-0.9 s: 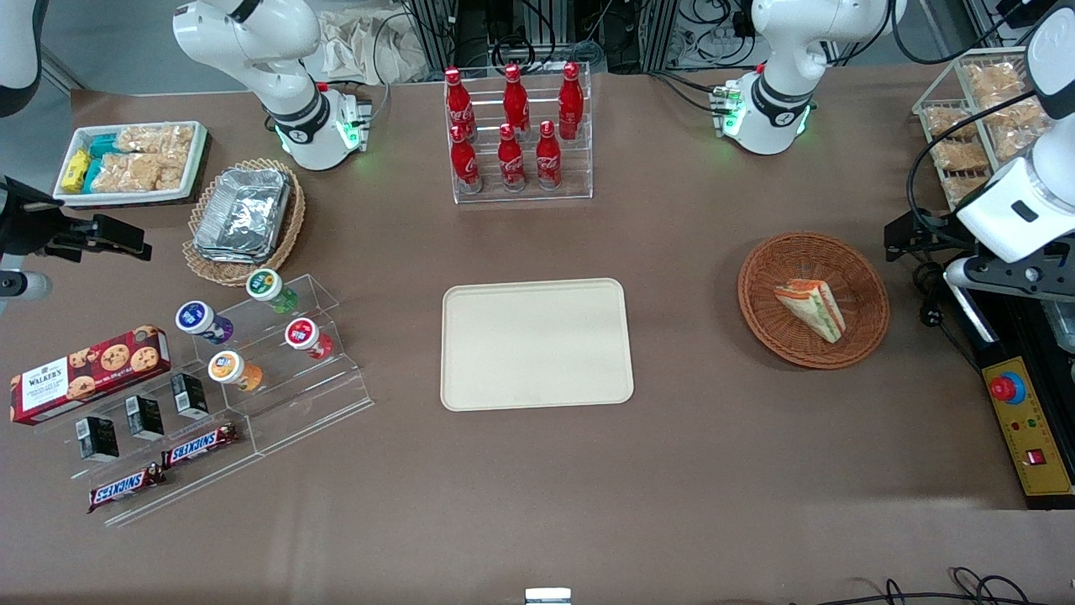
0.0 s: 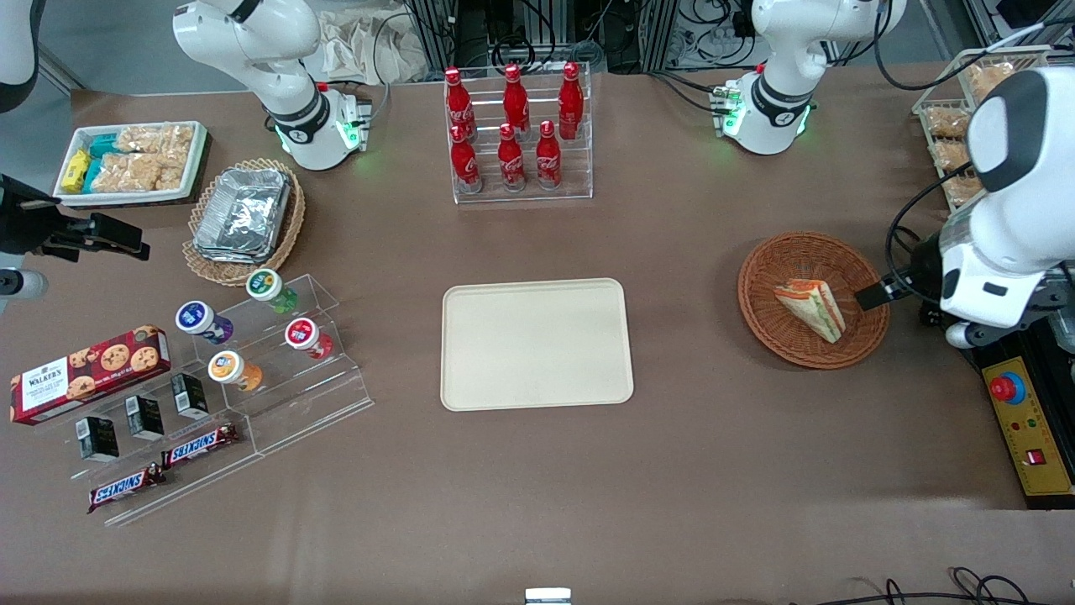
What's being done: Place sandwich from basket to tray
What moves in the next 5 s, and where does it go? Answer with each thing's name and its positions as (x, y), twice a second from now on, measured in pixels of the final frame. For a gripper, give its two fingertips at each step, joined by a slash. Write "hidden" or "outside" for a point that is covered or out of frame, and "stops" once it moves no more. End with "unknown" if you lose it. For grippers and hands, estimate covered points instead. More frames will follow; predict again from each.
wrapped triangular sandwich: (813, 308) (813, 308) (813, 308) (813, 308) (816, 308) (842, 307) (851, 297) (774, 297) (663, 330) (627, 356) (605, 364)
gripper: (862, 303)/(914, 278) (825, 302)/(863, 272) (811, 306)/(844, 275) (794, 311)/(826, 283) (806, 305)/(821, 292) (838, 304)/(846, 297) (860, 294)/(870, 287) (762, 269)/(775, 266) (645, 314)/(657, 314) (604, 350)/(615, 350) (594, 350)/(604, 350)

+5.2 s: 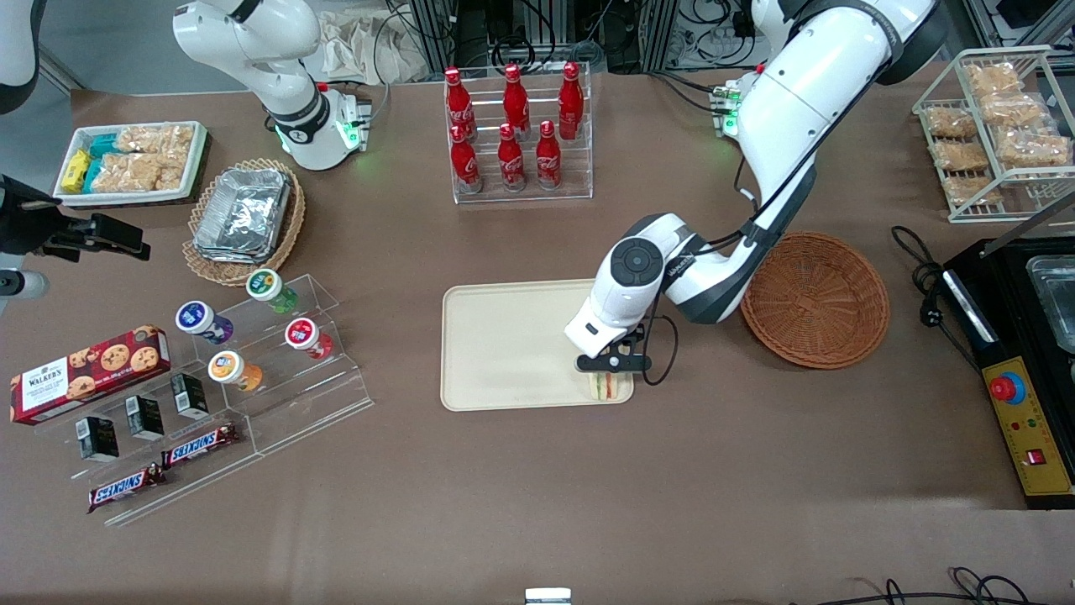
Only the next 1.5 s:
gripper: (589, 350)/(605, 350) (614, 370)/(664, 358) (751, 374)/(810, 355) (880, 327)/(947, 327)

